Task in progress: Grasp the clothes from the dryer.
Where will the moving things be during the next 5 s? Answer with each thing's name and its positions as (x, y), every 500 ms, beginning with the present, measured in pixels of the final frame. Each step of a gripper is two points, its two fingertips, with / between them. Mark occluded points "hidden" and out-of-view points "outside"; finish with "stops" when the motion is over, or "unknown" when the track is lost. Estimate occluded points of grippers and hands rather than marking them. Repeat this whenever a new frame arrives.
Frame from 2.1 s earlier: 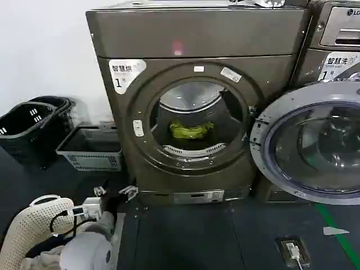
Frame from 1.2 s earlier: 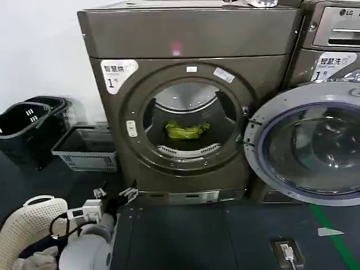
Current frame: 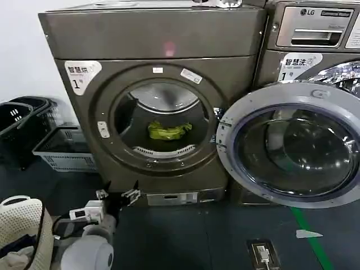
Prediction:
yellow-green garment: (169, 131) (160, 132) (156, 132) (153, 132) (151, 135) (152, 140) (152, 146) (152, 152) (153, 158) (151, 166) (147, 174)

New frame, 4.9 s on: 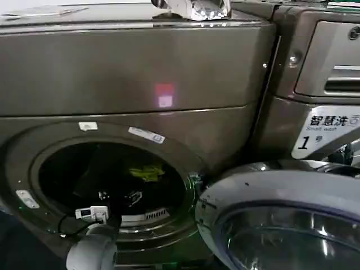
yellow-green garment: (147, 173) (145, 178) stops
robot gripper: (111, 182)/(139, 183) (111, 181)/(139, 182) (111, 177)/(138, 179) (116, 167)/(141, 171) (124, 169)/(143, 177) (126, 181)/(144, 175) (129, 187)/(141, 173) (130, 186)/(141, 173) (136, 187)/(143, 174) (138, 187)/(143, 177) (141, 182)/(143, 179)

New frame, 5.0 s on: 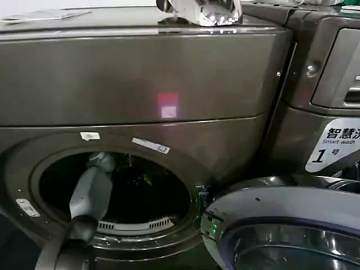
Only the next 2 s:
robot gripper: (141, 182)/(143, 179) (139, 179)/(142, 177) (135, 173)/(137, 172) (129, 166)/(132, 165) (127, 161)/(129, 161)

